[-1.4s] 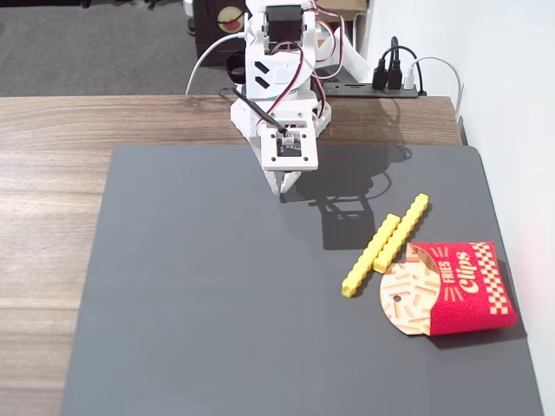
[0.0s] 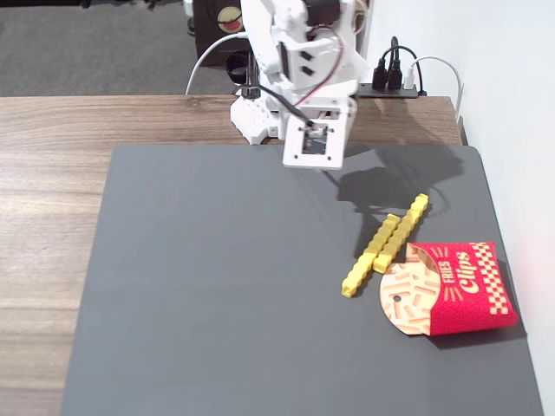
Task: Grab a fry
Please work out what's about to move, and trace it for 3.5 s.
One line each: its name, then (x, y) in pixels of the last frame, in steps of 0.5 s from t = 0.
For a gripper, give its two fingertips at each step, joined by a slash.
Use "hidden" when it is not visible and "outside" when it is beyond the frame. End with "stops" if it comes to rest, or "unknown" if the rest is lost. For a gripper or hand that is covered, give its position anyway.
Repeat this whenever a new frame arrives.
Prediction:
yellow fry clip: (401, 233) (401, 233) (401, 233) (401, 233) (398, 233) (387, 224) (352, 211) (302, 198)
red fries carton: (448, 289) (448, 289) (448, 289) (448, 289) (460, 293) (467, 296) stops
gripper: (319, 169)/(320, 169) (366, 176)/(368, 176) (383, 188)/(417, 195) (394, 200)/(426, 207) (397, 203)/(409, 205) (396, 198)/(403, 200) (365, 176)/(372, 177) (291, 167)/(298, 168)

